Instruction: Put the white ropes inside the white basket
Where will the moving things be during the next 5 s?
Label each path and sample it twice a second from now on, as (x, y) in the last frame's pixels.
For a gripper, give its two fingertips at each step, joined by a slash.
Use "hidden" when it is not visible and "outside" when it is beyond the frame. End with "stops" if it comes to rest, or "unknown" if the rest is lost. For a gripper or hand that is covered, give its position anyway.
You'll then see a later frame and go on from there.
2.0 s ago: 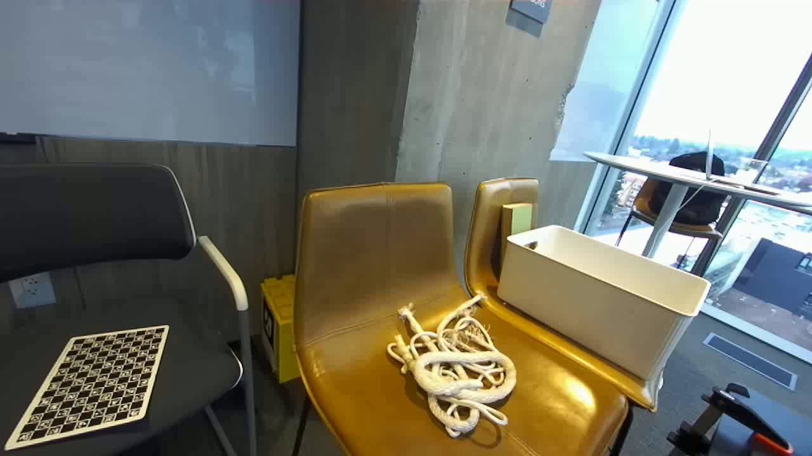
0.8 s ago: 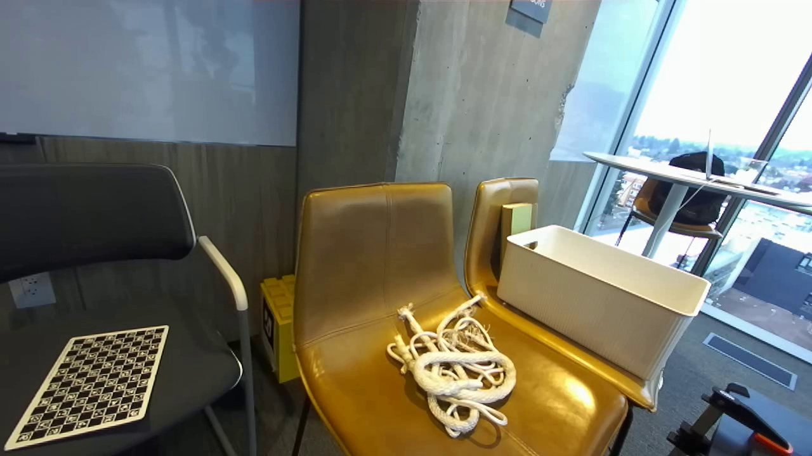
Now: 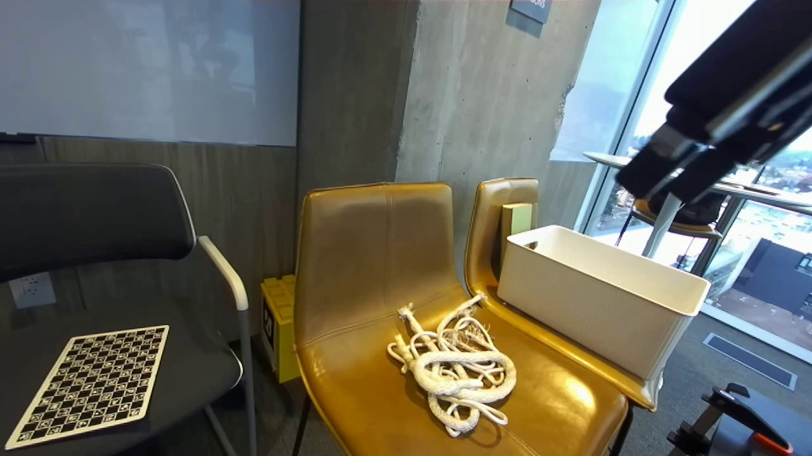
bundle of white ropes: (453, 371) (453, 371) (453, 371) (453, 372) (455, 373) (457, 372) (457, 347) (477, 272) (528, 163) (604, 104) (642, 151)
short white rope: (462, 352) (462, 352) (462, 352) (462, 353) (464, 354) (466, 355) (473, 348) (491, 323) (496, 334) stops
gripper: (675, 193)/(630, 188) (529, 221)/(480, 233) (484, 307)/(442, 329) (469, 357)/(427, 378) (467, 380)/(425, 397) (466, 384)/(441, 394) (454, 357)/(450, 358) (472, 246)/(472, 246) (523, 138)/(523, 138) (610, 66)/(610, 66) (638, 137)/(638, 137)

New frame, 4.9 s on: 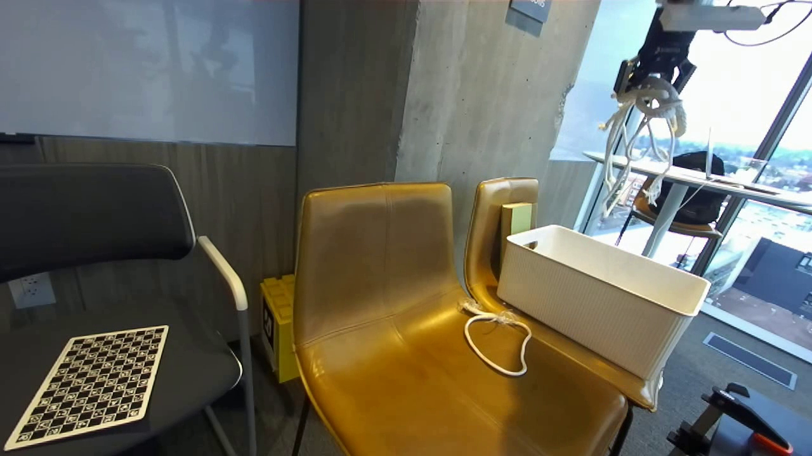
bundle of white ropes: (644, 130) (634, 203) hidden hidden hidden hidden hidden hidden hidden hidden hidden
gripper: (641, 109)/(641, 109) (635, 185)/(630, 186) (649, 149)/(620, 149) (610, 144)/(566, 138) (560, 221)/(514, 217) (531, 303)/(487, 313) (511, 333)/(471, 346) (497, 353)/(465, 364) (488, 355)/(477, 359) (483, 352)/(483, 352) (479, 312)/(479, 312)

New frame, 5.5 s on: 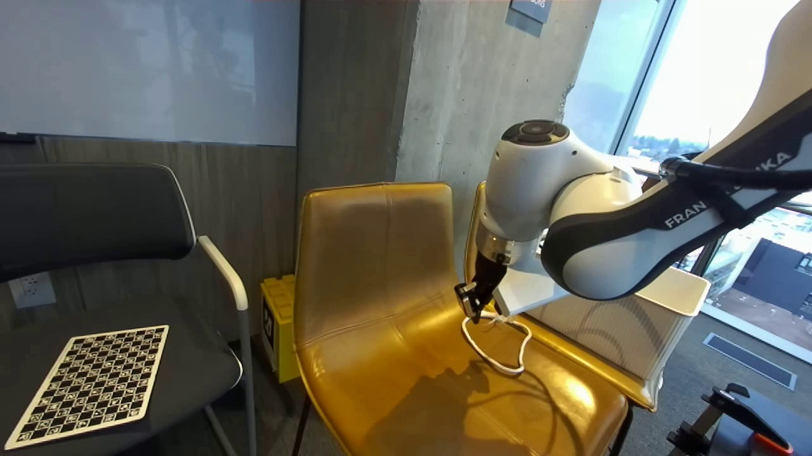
short white rope: (495, 338) (495, 338) (495, 338) (494, 339) (493, 339) (491, 325) (491, 279) (526, 188) (590, 158) (623, 228) hidden
gripper: (496, 310)/(475, 318) (522, 337)/(484, 356) (529, 352)/(494, 372) (512, 362)/(496, 371) (506, 366)/(504, 366) (500, 345)/(498, 345) (505, 243)/(504, 243) (546, 121)/(545, 121) (609, 111)/(607, 111) (646, 202)/(645, 203) (650, 212)/(629, 214)

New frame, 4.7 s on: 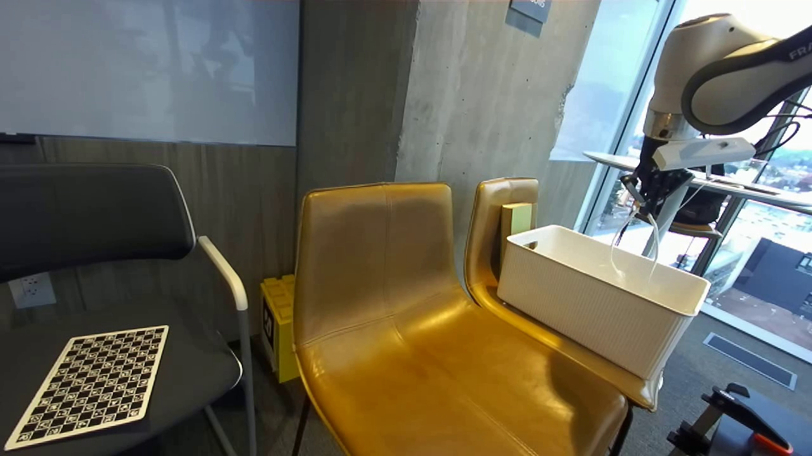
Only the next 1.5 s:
gripper: (649, 213)/(644, 213) (652, 210)/(623, 211) (660, 203)/(614, 195) (650, 178)/(598, 162)

